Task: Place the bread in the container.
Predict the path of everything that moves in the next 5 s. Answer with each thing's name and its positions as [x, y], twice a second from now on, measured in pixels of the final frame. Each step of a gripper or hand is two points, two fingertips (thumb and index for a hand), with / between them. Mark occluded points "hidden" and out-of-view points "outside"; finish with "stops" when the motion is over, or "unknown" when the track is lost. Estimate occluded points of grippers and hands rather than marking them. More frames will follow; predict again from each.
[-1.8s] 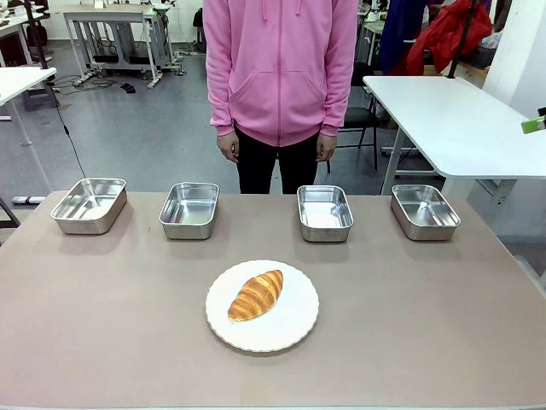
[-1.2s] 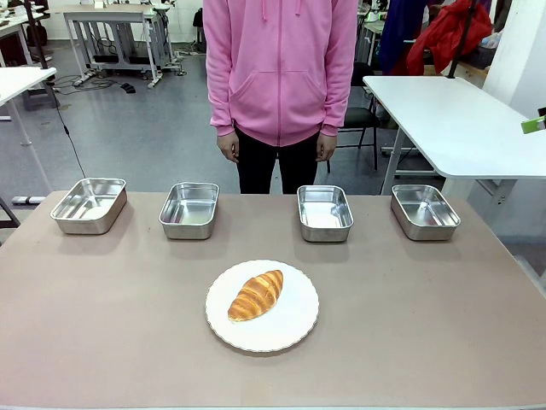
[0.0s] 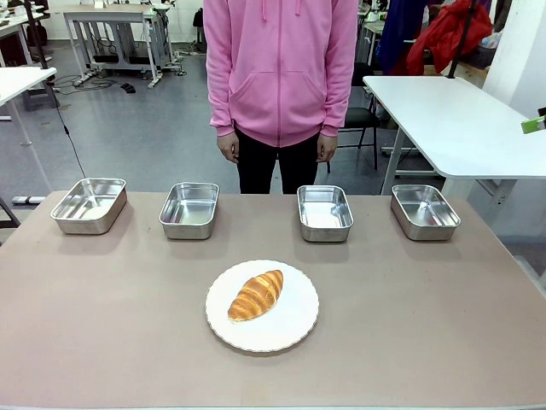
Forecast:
hand on the right: [319, 157]/[318, 162] [318, 156]/[317, 161] [317, 156]/[317, 161] [317, 156]/[317, 161] [317, 157]/[316, 162] [317, 157]/[316, 163] [317, 157]/[316, 163] [318, 158]/[317, 163] [320, 159]/[321, 165] [321, 165]/[327, 174] [318, 172]/[323, 185]

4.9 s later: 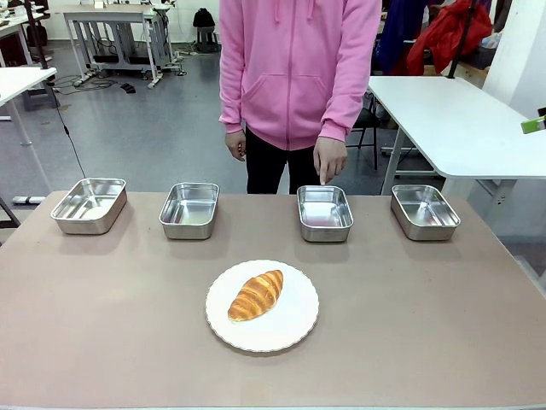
hand on the left: [243, 155]/[244, 161] [257, 157]/[257, 164] [256, 158]/[256, 165] [244, 159]/[244, 165] [230, 161]/[230, 167] stops
robot's right gripper: [539, 115]/[523, 127] [539, 115]/[523, 127] [539, 115]/[523, 127] [539, 115]/[523, 127] [535, 104]/[519, 117] [468, 100]/[465, 114] [403, 174]/[409, 192] [404, 173]/[409, 191] [334, 185]/[340, 206] [264, 231]/[279, 258] [246, 261]/[266, 293]

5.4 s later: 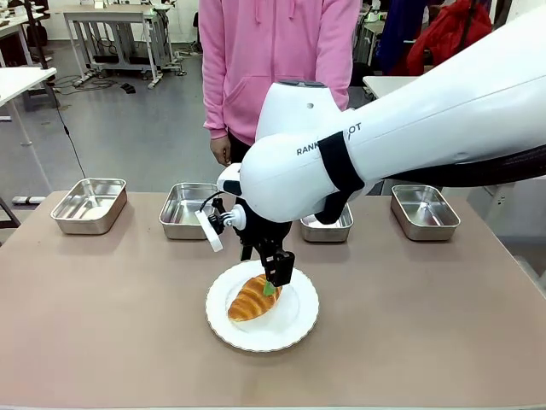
croissant: [256, 296] [256, 296] [256, 296] [256, 296] [256, 296] [256, 296] [254, 296] [254, 296] [257, 245] [269, 195] [299, 172]
robot's right gripper: [246, 263]/[266, 294] [247, 264]/[269, 296] [243, 278]/[267, 309] [243, 285]/[270, 313] [242, 286]/[269, 314] [246, 292]/[267, 313] [250, 296]/[265, 311] [249, 294]/[263, 309] [249, 237]/[253, 256] [260, 196]/[249, 208] [309, 168]/[290, 171]

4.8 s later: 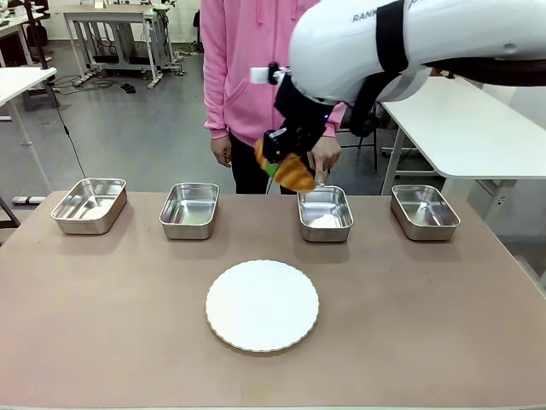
croissant: [285, 167] [321, 179] [314, 175] [319, 183] [324, 191] [324, 196] [324, 202] [324, 208] [322, 215] stops
robot's right gripper: [288, 169]/[271, 174] [322, 178]/[303, 182] [315, 173]/[296, 176] [321, 182]/[302, 183] [332, 190]/[313, 189] [330, 196]/[312, 194] [332, 200]/[309, 198] [338, 201]/[309, 199] stops

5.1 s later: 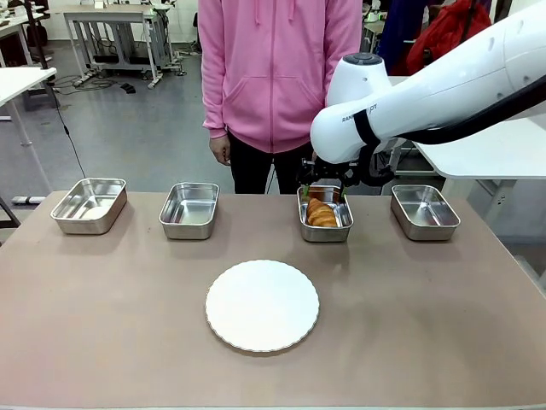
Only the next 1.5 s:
robot's right gripper: [340, 195]/[306, 193] [370, 183]/[334, 183] [386, 209]/[349, 212] [387, 213]/[350, 218]

